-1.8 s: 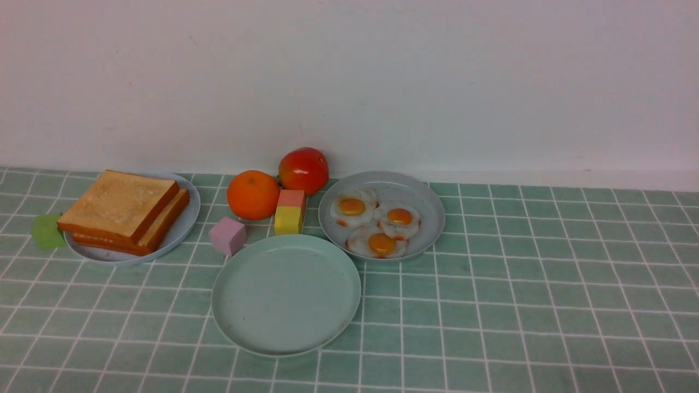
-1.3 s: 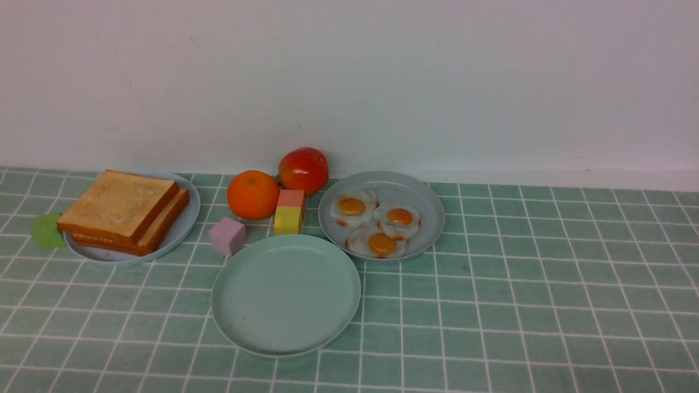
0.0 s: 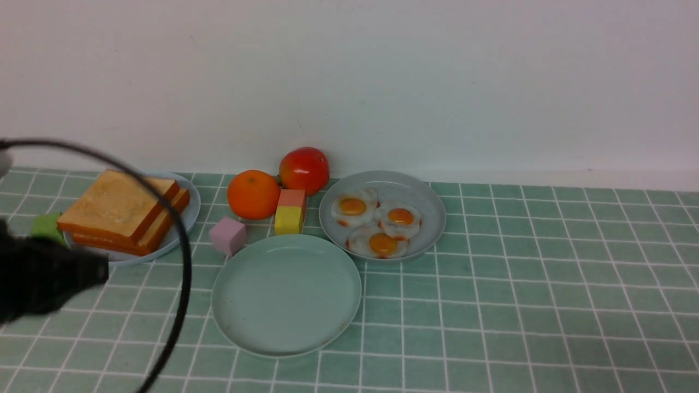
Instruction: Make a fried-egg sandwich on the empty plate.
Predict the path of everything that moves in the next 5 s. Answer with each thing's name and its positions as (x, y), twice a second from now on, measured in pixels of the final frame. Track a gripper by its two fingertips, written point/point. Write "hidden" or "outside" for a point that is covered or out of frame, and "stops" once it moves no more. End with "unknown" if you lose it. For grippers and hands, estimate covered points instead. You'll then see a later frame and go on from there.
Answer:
toast slice: (119, 206) (119, 207) (118, 207) (118, 207) (116, 207) (129, 202) (205, 205) (292, 291) (291, 295) stops
robot's left gripper: (96, 271)/(99, 271) (125, 224)/(127, 224) (129, 212)/(157, 219) (134, 208)/(154, 217) (133, 219)/(153, 230) (139, 223)/(143, 225) (247, 232)/(251, 236) (303, 313)/(308, 319) (288, 234)/(331, 269) (156, 276)/(156, 276) (151, 275)/(151, 275)
robot's right gripper: outside outside outside outside outside outside outside outside (614, 281)/(644, 265) (462, 231)/(488, 228) (423, 206)/(444, 213)

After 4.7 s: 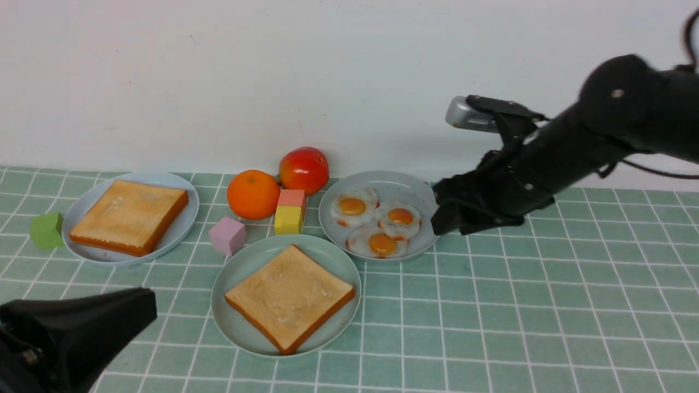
fried egg: (399, 219) (399, 219) (399, 219) (396, 218) (391, 218) (404, 204) (357, 223) (287, 277) (286, 282) (284, 287) (284, 289)
robot's left gripper: (148, 303)/(148, 303) (151, 274)/(151, 274) (151, 273)/(151, 273) (151, 273)/(151, 273) (152, 273)/(152, 273) (152, 273)/(153, 273) (136, 282)/(138, 283) (134, 280)/(137, 282) (133, 280)/(137, 282) (184, 331)/(188, 333) (138, 221)/(138, 221)
robot's right gripper: (436, 225)/(460, 225) (413, 210)/(432, 218) (405, 217)/(424, 225) (402, 216)/(421, 225) (412, 222)/(413, 223) (426, 202)/(427, 202) (383, 211)/(384, 210) (309, 257)/(310, 257) (291, 269)/(317, 264) (440, 148)/(446, 147) (604, 198)/(605, 198)

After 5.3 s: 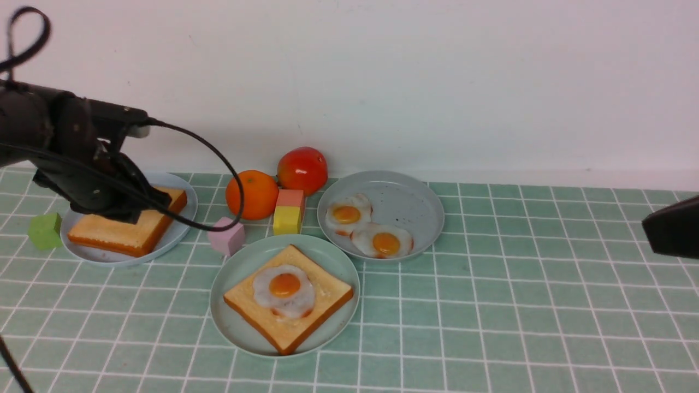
toast slice: (129, 217) (128, 217) (139, 207) (218, 218) (278, 279) stops
robot's left gripper: (120, 211)/(137, 215) (133, 221)/(164, 231) (143, 207)/(146, 208) (267, 259)/(271, 263) (293, 292)/(296, 295) (289, 286)/(311, 310) (266, 203)/(269, 205) (140, 294)/(140, 294) (152, 330)/(152, 330) stops
robot's right gripper: (651, 231)/(652, 230) (643, 234)/(645, 232) (646, 246)/(648, 244) (645, 246)/(648, 244) (645, 272)/(648, 268) (646, 276)/(651, 271) outside outside outside outside outside

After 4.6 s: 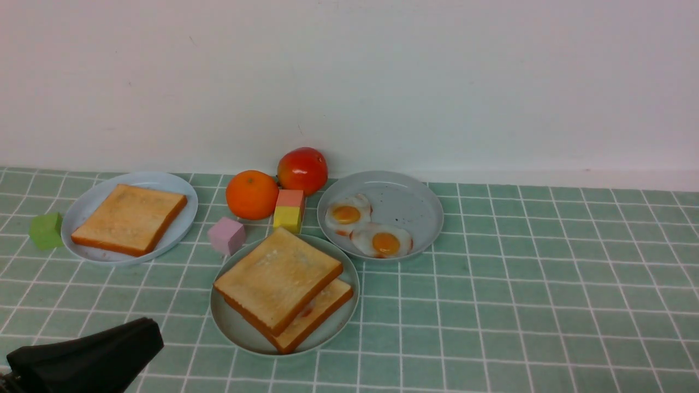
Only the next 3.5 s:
robot's left gripper: (153, 335)/(153, 335) (152, 334)/(153, 335) (151, 334)/(153, 335) (151, 333)/(154, 335) (140, 328)/(143, 330) outside outside outside

